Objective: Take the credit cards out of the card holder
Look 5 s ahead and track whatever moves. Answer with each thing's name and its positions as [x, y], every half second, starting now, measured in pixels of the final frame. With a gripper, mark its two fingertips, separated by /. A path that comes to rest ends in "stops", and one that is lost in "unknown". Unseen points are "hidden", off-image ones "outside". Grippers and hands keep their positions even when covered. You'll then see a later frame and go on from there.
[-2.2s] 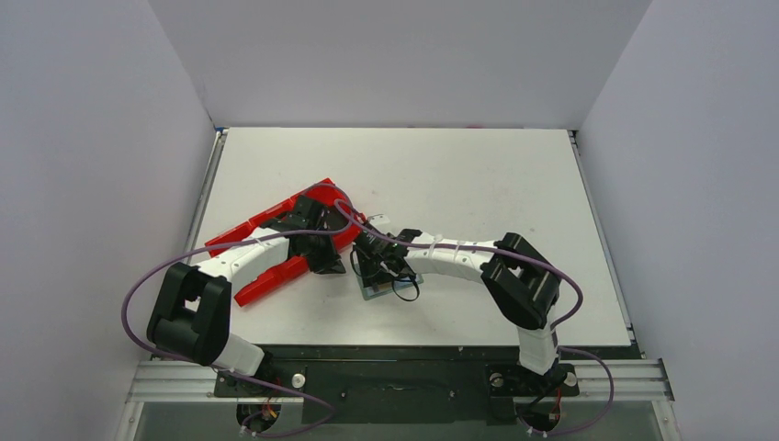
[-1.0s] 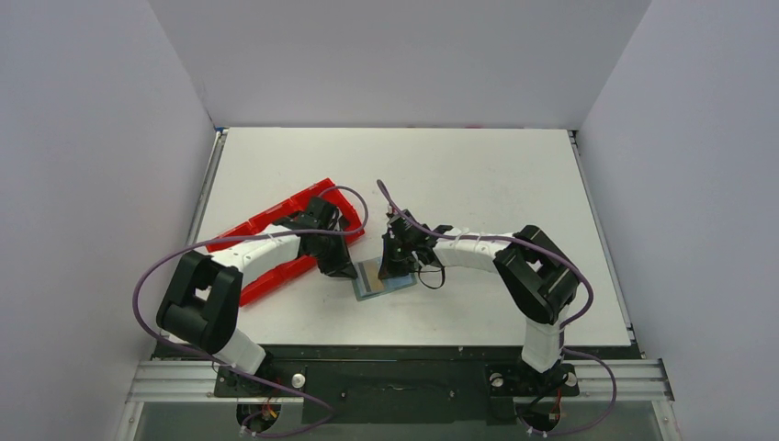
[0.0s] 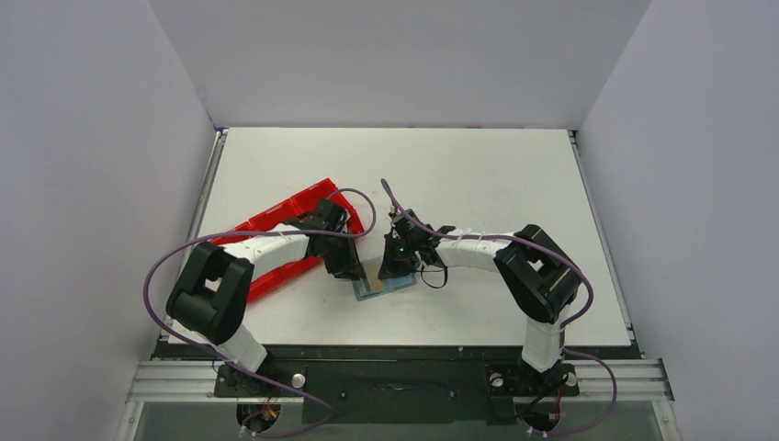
gold credit card: [374, 277] [374, 277] [380, 271] [385, 270] stops
robot's left gripper: [361, 277]/[364, 276] [362, 276]/[362, 276] [369, 265]/[369, 265] [381, 259]/[384, 258] [393, 260]/[401, 257] [382, 252]/[391, 249] [379, 260]/[386, 258] [381, 264]/[387, 261] [387, 263]/[390, 261] [389, 264]/[389, 264] [384, 264]/[384, 264]
robot's right gripper: [379, 277]/[379, 277] [378, 277]/[379, 277] [378, 266]/[390, 269] [393, 251]/[406, 256] [411, 248]/[425, 253] [409, 252]/[416, 254] [406, 264]/[406, 264] stops

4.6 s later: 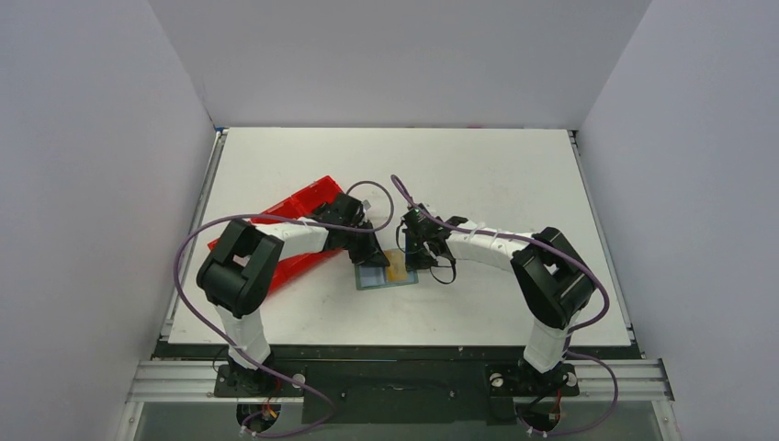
gold credit card: [394, 268] [389, 268] [381, 268] [358, 258] [321, 233] [292, 232] stops
robot's left gripper: [388, 264]/[388, 264] [382, 264]/[382, 264] [374, 264]/[374, 264] [358, 256]/[358, 256] [301, 228]/[301, 228] [289, 225]/[289, 225] [284, 224]/[284, 224] [277, 228]/[286, 221] [273, 214]/[285, 206] [305, 211]/[319, 205] [326, 221]/[340, 217]
robot's right gripper: [407, 269]/[407, 269] [406, 269]/[406, 269] [406, 269]/[406, 269] [407, 267]/[407, 267] [398, 247]/[412, 248] [406, 229]/[421, 232] [410, 227]/[425, 230] [411, 226]/[426, 228] [410, 228]/[426, 230] [408, 227]/[423, 230] [394, 245]/[410, 247]

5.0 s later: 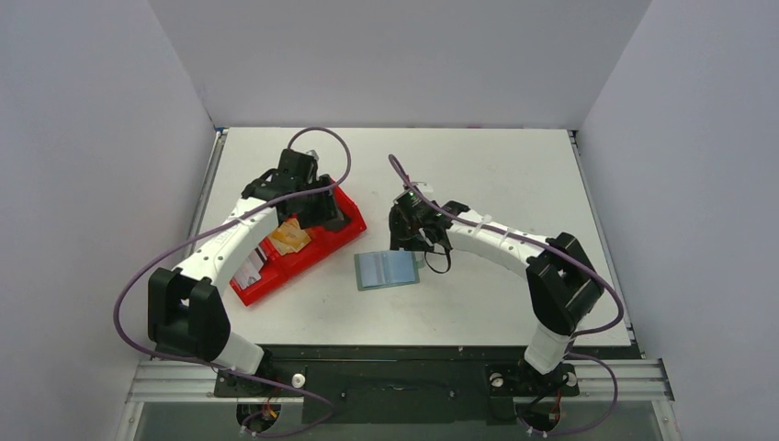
robot's left gripper: [326, 222]/[340, 217] [321, 230]/[335, 225] [317, 229]/[330, 224] [318, 231]/[331, 225] [320, 232]/[333, 227] [341, 249]/[354, 244] [364, 267]/[372, 264] [375, 271]/[375, 271] [375, 270]/[375, 270] [399, 258]/[402, 257] [411, 262]/[419, 261]
robot's right gripper: [393, 247]/[409, 248] [376, 259]/[391, 258] [367, 268]/[382, 266] [367, 272]/[381, 270] [378, 269]/[379, 269] [379, 269]/[379, 269] [379, 270]/[379, 270] [381, 268]/[382, 268] [391, 259]/[401, 261] [416, 237]/[429, 241] [434, 238]/[447, 243]

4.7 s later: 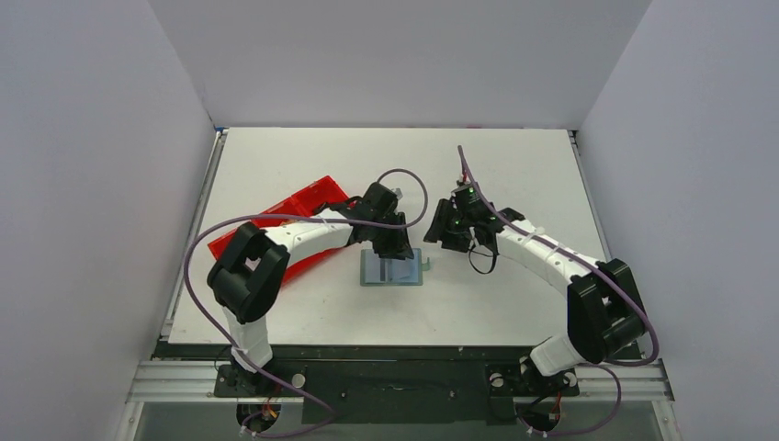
robot's left gripper: [406, 256]/[412, 255] [412, 257]/[421, 255] [378, 229]/[388, 225] [343, 240]/[353, 236] [340, 240]/[351, 235] [344, 249]/[355, 245] [339, 249]/[350, 245] [334, 249]/[344, 244] [334, 249]/[344, 244] [347, 259]/[357, 254] [360, 261]/[371, 256]
robot's right gripper: [426, 239]/[439, 244] [434, 239]/[447, 244] [402, 243]/[417, 246] [367, 260]/[382, 260] [369, 268]/[386, 267] [370, 269]/[387, 267] [367, 271]/[386, 268] [365, 269]/[385, 268] [368, 269]/[383, 268] [370, 267]/[385, 266] [373, 265]/[385, 267]

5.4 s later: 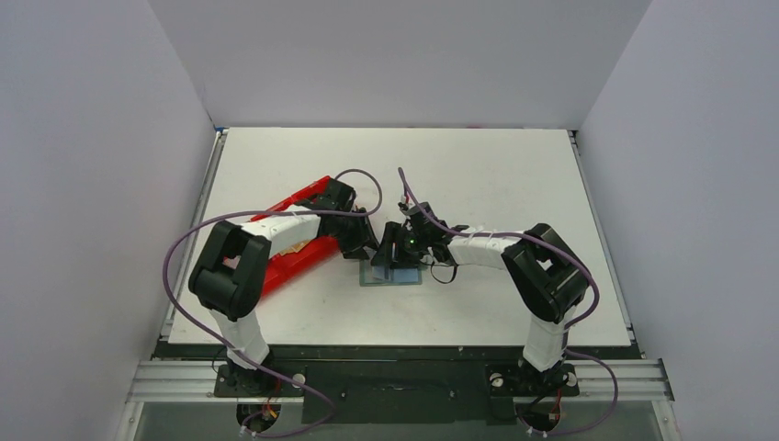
silver credit card: [380, 267] [384, 269] [387, 269] [393, 269] [402, 268] stops
robot's left gripper: [370, 255]/[380, 250] [383, 250]/[384, 250] [386, 254]/[387, 254] [391, 255]/[398, 252] [406, 253]/[417, 249] [392, 250]/[403, 245] [384, 259]/[392, 256] [389, 261]/[395, 259] [393, 268]/[399, 266] stops
robot's right gripper: [374, 264]/[386, 266] [375, 264]/[387, 267] [377, 263]/[393, 265] [393, 245]/[408, 248] [422, 241]/[437, 246] [412, 252]/[422, 254] [414, 265]/[416, 265] stops

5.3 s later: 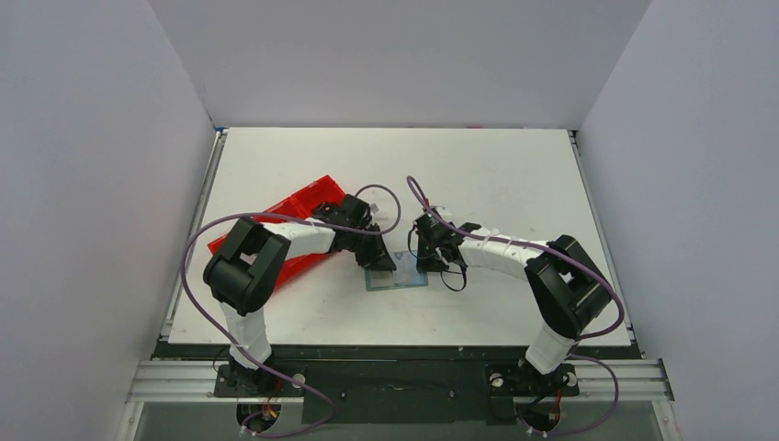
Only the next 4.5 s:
silver credit card: [403, 268] [398, 268] [391, 270] [386, 270] [383, 270] [378, 269] [365, 261] [330, 255] [264, 261] [245, 264]
robot's left gripper: [394, 267]/[394, 267] [389, 268]/[389, 268] [383, 270]/[383, 270] [376, 271]/[376, 271] [369, 271]/[369, 271] [372, 269]/[372, 269] [361, 267]/[361, 267] [336, 240]/[336, 240] [279, 239]/[279, 239] [240, 252]/[240, 252]
robot's right gripper: [420, 268]/[420, 268] [419, 268]/[419, 268] [417, 266]/[417, 266] [415, 264]/[415, 264] [415, 264]/[415, 264] [420, 264]/[420, 264] [420, 264]/[420, 264] [415, 240]/[427, 242] [406, 225]/[423, 228] [408, 226]/[425, 229]

